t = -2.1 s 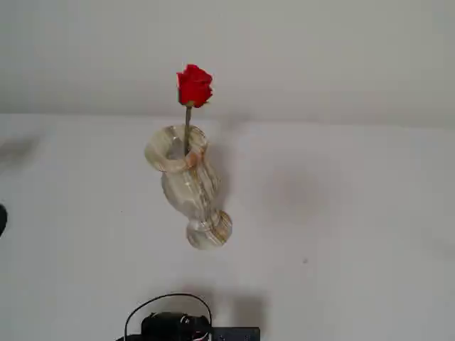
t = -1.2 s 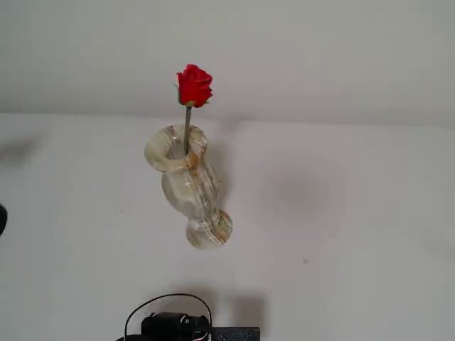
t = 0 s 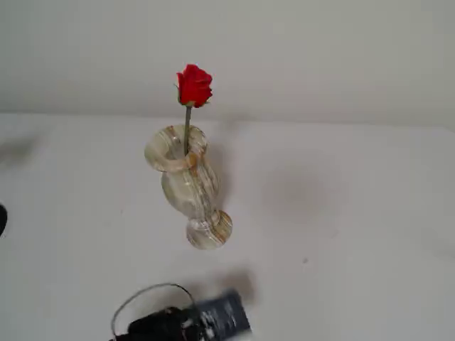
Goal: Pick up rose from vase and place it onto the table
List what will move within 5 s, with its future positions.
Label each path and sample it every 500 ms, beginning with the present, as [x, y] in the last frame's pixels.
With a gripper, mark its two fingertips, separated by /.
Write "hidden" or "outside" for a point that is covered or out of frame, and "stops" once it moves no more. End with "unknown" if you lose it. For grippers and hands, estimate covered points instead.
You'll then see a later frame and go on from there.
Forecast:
red rose with green stem: [188, 122] [188, 122] [188, 122] [188, 122] [192, 116] [204, 142] [220, 190] [236, 238] [250, 259] [264, 265] [276, 250]
black robot gripper: outside [124, 241]/[168, 243] [142, 186]/[185, 188] [160, 130]/[201, 133] [188, 104]/[209, 105] [214, 120]/[227, 121] [238, 160]/[252, 163] [262, 199]/[278, 204] [264, 232]/[279, 237] [264, 250]/[281, 255] [274, 223]/[304, 232]

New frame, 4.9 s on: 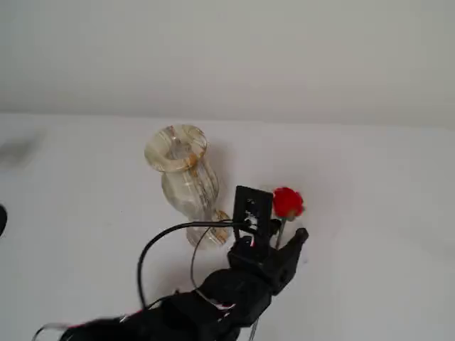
red rose with green stem: [277, 247] [274, 262] [283, 264] stops
black robot gripper: [274, 224]/[303, 233] [274, 222]/[310, 229] [213, 210]/[240, 224] outside outside outside outside outside outside outside outside

